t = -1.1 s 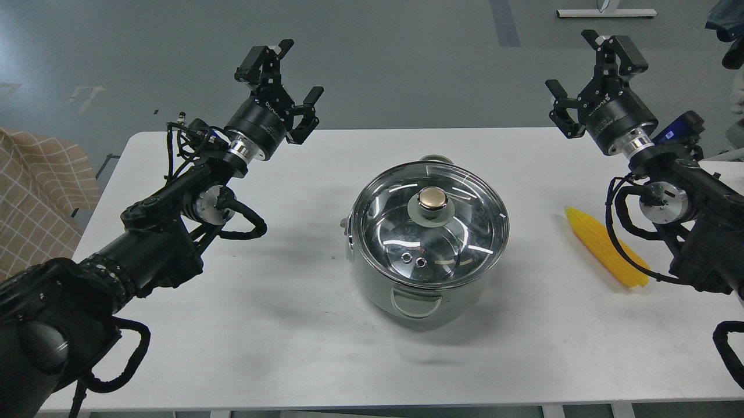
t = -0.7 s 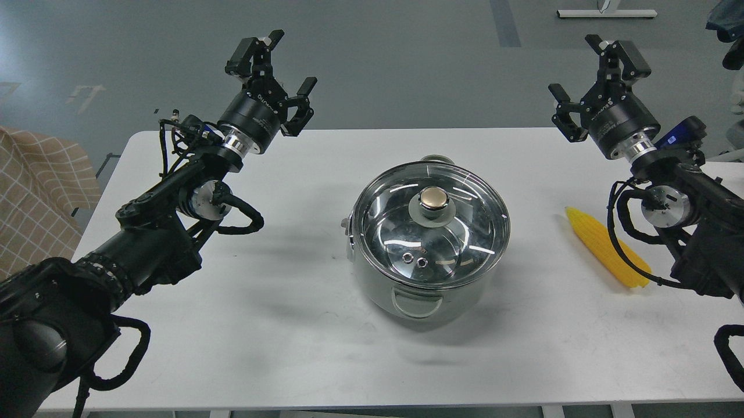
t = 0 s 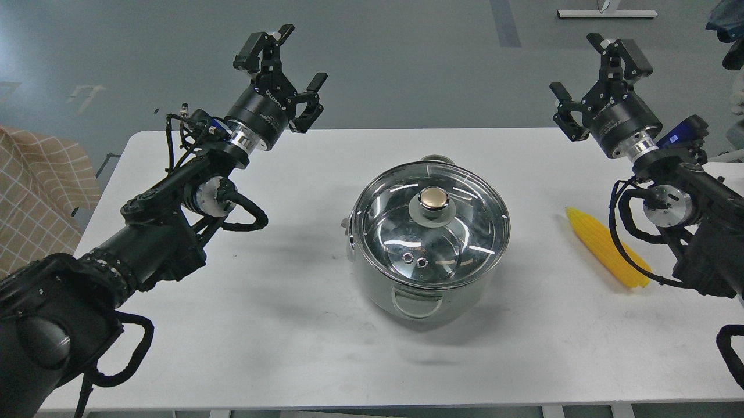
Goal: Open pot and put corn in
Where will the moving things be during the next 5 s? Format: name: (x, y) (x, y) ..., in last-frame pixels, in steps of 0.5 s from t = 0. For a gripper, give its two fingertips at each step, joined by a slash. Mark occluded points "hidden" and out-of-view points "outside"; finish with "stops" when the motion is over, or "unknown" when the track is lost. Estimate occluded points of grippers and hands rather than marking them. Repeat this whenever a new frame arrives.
glass pot lid: (431, 224) (431, 224) (431, 224) (431, 224) (431, 224) (431, 224) (431, 223) (399, 202) (299, 145) (228, 203) (213, 228)
robot's left gripper: (288, 30)/(321, 74) (281, 21)/(317, 65) (285, 19)/(321, 64) outside/(368, 33) (457, 172)/(432, 128) (451, 213)/(428, 173) (444, 202)/(436, 190) (445, 186)/(444, 185) (322, 102)/(321, 101) (231, 181)/(229, 179) (212, 209)/(208, 206)
robot's right gripper: (587, 41)/(553, 86) (585, 41)/(551, 86) (588, 39)/(554, 84) (619, 40)/(584, 86) (625, 43)/(591, 89) (618, 46)/(584, 91) (618, 49)/(584, 94) (616, 49)/(583, 94) (619, 50)/(585, 95) (616, 51)/(583, 97) (611, 58)/(579, 103)

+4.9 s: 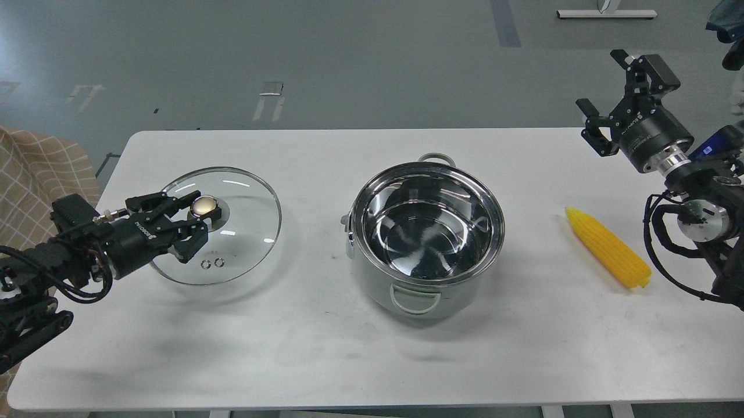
glass pot lid: (214, 225) (206, 252) stops
yellow corn cob: (609, 247) (609, 247) (609, 247) (609, 247) (609, 247) (610, 247) (583, 220) (511, 149) (453, 181) (427, 223) (423, 229)
robot's left gripper: (213, 207)/(209, 204) (211, 242)/(190, 228) (213, 215)/(180, 198) (187, 9)/(184, 42) outside outside outside stops
robot's right gripper: (611, 57)/(579, 102) (610, 63)/(578, 108) (614, 64)/(582, 109) (593, 88)/(608, 120) (622, 215)/(665, 203) (597, 252)/(627, 238) (606, 251)/(606, 251) (533, 149)/(533, 149) (436, 202)/(437, 200) (427, 245)/(436, 227) (422, 252)/(437, 223)

